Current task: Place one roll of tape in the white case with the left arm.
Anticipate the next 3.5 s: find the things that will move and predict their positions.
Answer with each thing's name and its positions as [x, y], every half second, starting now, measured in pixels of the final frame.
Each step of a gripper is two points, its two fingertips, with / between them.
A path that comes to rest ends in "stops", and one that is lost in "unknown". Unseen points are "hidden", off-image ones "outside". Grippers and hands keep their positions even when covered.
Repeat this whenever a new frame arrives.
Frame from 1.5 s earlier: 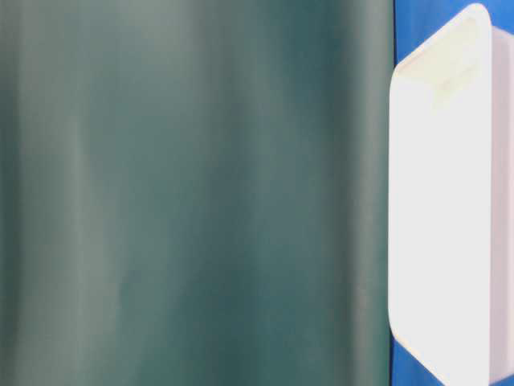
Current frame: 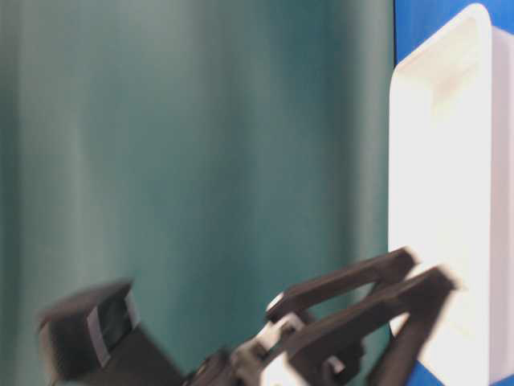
red tape roll: hidden hidden hidden hidden hidden [450, 221] [468, 219] [468, 219]
black robot gripper: [413, 257]/[454, 283] outside outside outside outside [461, 216]/[479, 217] [414, 218]/[427, 220] [333, 224]/[339, 231]

